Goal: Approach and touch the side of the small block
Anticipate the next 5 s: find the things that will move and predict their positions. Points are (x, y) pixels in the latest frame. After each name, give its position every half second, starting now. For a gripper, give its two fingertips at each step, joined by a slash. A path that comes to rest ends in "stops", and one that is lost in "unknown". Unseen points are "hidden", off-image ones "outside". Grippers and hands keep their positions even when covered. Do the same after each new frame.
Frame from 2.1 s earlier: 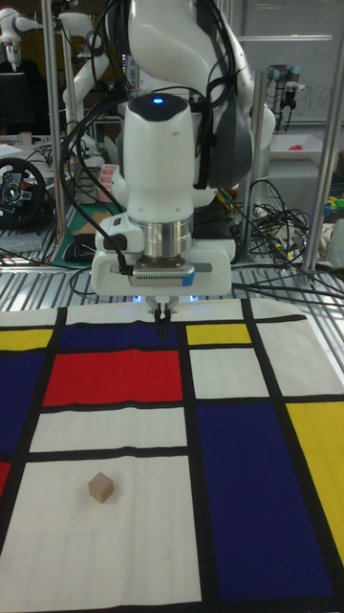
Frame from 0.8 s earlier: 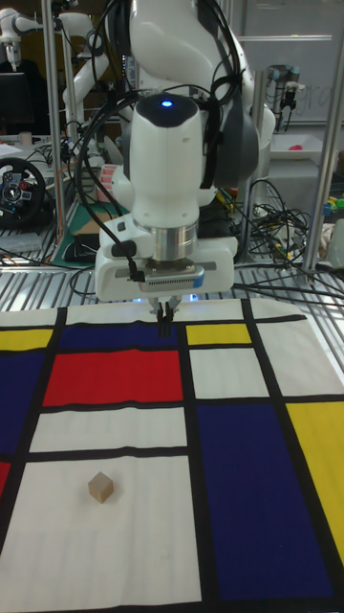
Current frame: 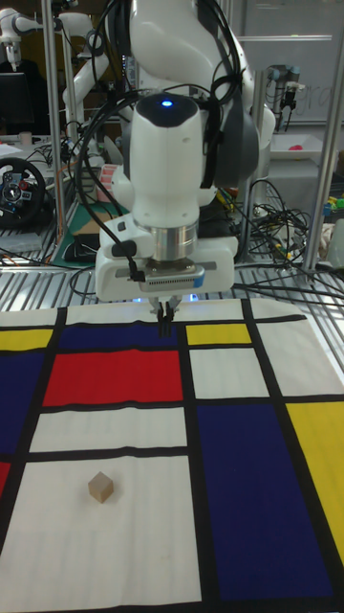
robot gripper with black fingers: (162, 337)/(168, 336) (162, 336)/(168, 336) (162, 336)/(168, 336) (161, 342)/(167, 342) (159, 357)/(165, 357) (156, 372)/(163, 372) (153, 385)/(160, 385) (150, 395)/(156, 395) (146, 404)/(152, 404) (125, 412)/(131, 413) (105, 415)/(111, 417)

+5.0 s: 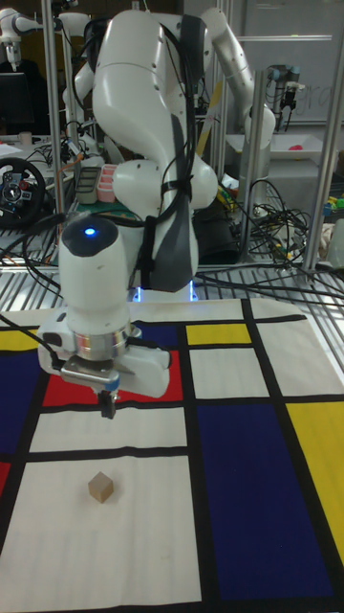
robot gripper with black fingers: (105, 415)/(111, 417) (103, 417)/(109, 419) (102, 418)/(108, 420) (101, 419)/(107, 421) (103, 419)/(109, 420) (103, 419)/(109, 420) (101, 423)/(107, 424) (97, 432)/(103, 434) (93, 442)/(99, 444) (92, 447)/(98, 450) (91, 452)/(97, 455)

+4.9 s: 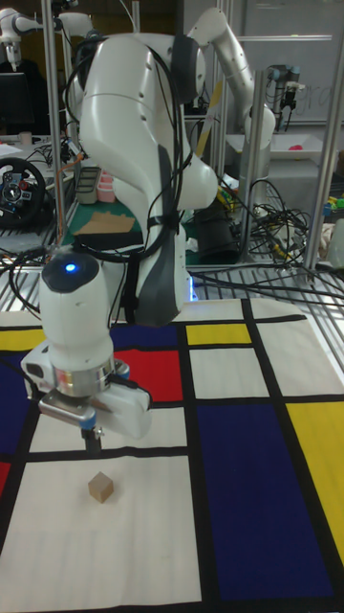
robot gripper with black fingers: (91, 452)/(97, 455) (90, 455)/(96, 458) (89, 459)/(94, 462) (87, 463)/(92, 466) (88, 461)/(93, 465) (89, 460)/(94, 463) (88, 461)/(93, 464) (84, 465)/(90, 468) (83, 469)/(89, 473) (84, 473)/(89, 476) (84, 476)/(89, 480)

